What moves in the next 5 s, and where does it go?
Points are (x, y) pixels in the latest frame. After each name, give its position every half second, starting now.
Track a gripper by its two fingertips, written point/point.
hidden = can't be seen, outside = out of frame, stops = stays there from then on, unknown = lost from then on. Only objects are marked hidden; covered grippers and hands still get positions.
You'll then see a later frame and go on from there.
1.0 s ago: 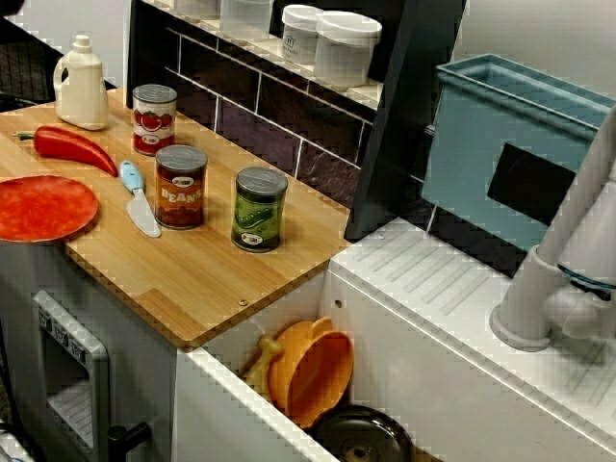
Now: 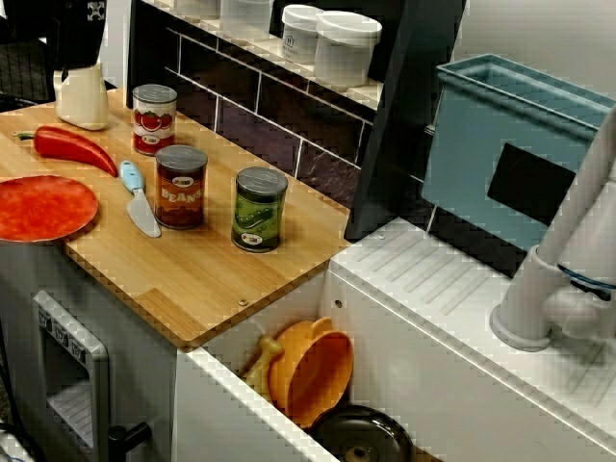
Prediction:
orange beans can: (180, 187) (180, 187) (180, 187) (180, 187) (180, 187) (180, 187) (180, 187) (184, 184) (195, 174) (203, 167) (208, 159)
black robot gripper: (27, 37)/(71, 67) (33, 54)/(71, 87) (51, 100)/(90, 137) (53, 125)/(92, 162) (55, 151)/(94, 188) (65, 169)/(105, 205) (90, 191)/(130, 227) (113, 187)/(154, 219) (135, 174)/(180, 197) (148, 169)/(192, 188) (157, 165)/(201, 182)

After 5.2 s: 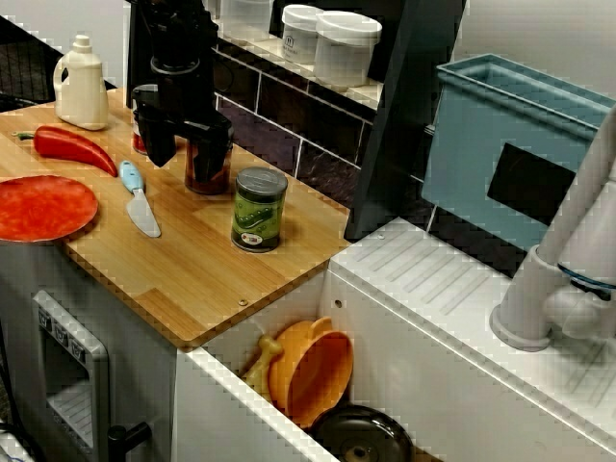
orange beans can: (209, 156) (208, 148) (206, 144) stops
green peas can: (258, 209) (258, 209) (258, 209) (258, 209) (258, 209) (258, 209) (258, 209) (258, 209) (282, 232) (314, 277) (351, 386)
black robot gripper: (160, 164)/(205, 179) (162, 156)/(205, 172) (158, 153)/(202, 168) (154, 147)/(198, 163) (149, 133)/(194, 150) (157, 138)/(197, 158) (179, 132)/(218, 152) (190, 138)/(231, 160) (214, 175)/(256, 199) (235, 214)/(277, 241) (236, 234)/(278, 263)

